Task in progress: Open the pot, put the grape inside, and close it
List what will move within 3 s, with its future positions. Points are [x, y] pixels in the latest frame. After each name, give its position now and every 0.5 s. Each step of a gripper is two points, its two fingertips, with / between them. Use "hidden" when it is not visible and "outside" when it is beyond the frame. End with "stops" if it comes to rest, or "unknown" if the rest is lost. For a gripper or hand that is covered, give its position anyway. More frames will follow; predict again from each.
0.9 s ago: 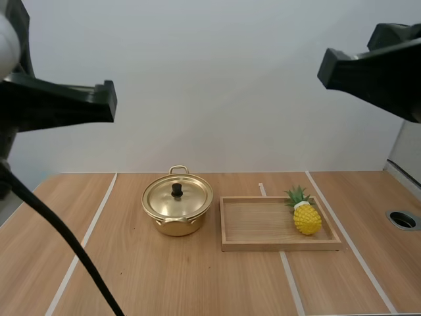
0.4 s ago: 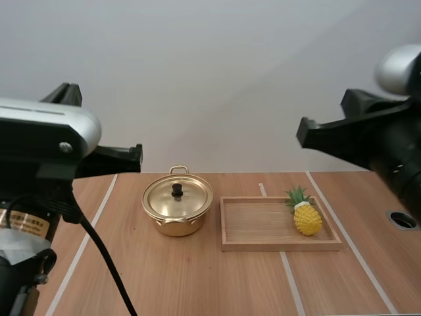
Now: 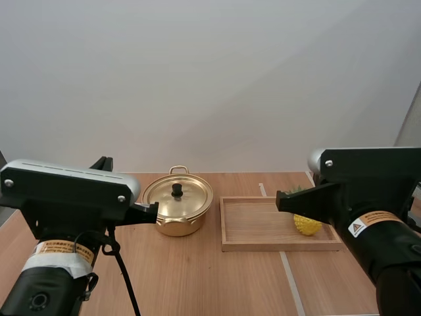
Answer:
robot's left gripper: [107, 161]/[107, 162] [114, 219]/[114, 219] [118, 220]/[118, 220] stops
robot's right gripper: [320, 171]/[320, 171] [313, 208]/[313, 208] [309, 219]/[309, 219] [306, 231]/[306, 231] [305, 231]/[305, 231] [305, 231]/[305, 231] [307, 226]/[307, 226]

